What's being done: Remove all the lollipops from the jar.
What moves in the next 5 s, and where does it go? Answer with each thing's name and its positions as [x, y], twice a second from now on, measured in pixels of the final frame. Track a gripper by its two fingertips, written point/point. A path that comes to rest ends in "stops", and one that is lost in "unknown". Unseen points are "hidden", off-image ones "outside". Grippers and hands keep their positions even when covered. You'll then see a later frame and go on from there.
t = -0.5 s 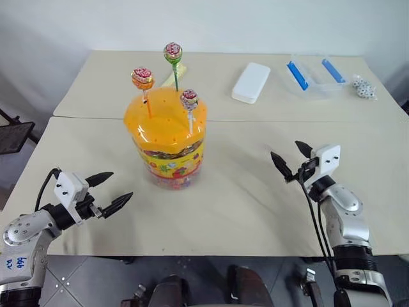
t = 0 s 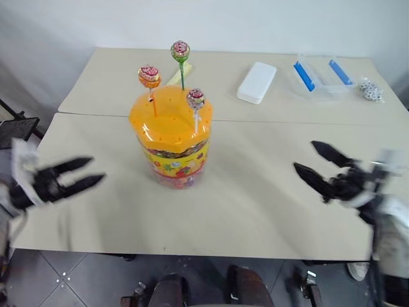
orange lollipop: [151, 88] [150, 88] [149, 88] [116, 75] [67, 122] [80, 207] [90, 223] stops
purple lollipop with white stick: [196, 107] [196, 109] [196, 111] [201, 108] [195, 109] [195, 107] [192, 108] [190, 108] [189, 109] [283, 100] [319, 151]
green lollipop: [181, 61] [181, 62] [182, 63] [176, 63] [170, 63] [171, 63] [168, 63] [165, 63] [165, 63] [169, 63] [162, 63]
left gripper: [93, 158]/[106, 175] [124, 135]/[132, 146] [155, 111]/[158, 116] [131, 93]/[133, 96] [79, 134]/[81, 136] [77, 195]/[84, 201] [82, 161]/[96, 178] [100, 114]/[112, 142] [94, 110]/[107, 139] [113, 103]/[118, 140] [119, 115]/[121, 155]
right gripper: [311, 142]/[293, 163] [302, 136]/[286, 168] [293, 130]/[278, 172] [279, 126]/[267, 172] [260, 145]/[254, 189] [252, 154]/[249, 195] [238, 122]/[229, 161] [200, 113]/[188, 149] [185, 121]/[181, 131] [272, 115]/[270, 118] [316, 141]/[309, 149]

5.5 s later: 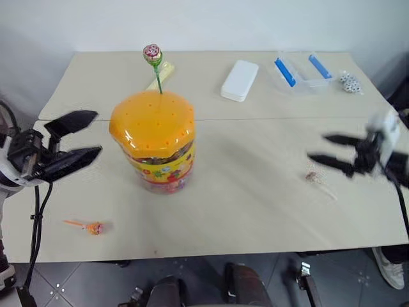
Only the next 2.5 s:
green lollipop: [154, 65] [153, 63] [153, 61] [174, 60] [272, 103] [318, 133]
left gripper: [98, 113]/[102, 148] [86, 109]/[93, 135] [88, 113]/[96, 138] [92, 115]/[99, 141] [106, 128]/[110, 165] [114, 138]/[116, 180]
right gripper: [323, 137]/[307, 155] [251, 92]/[242, 107] [189, 84]/[184, 92] [170, 79]/[169, 82] [269, 116]/[267, 118] [316, 143]/[314, 145]

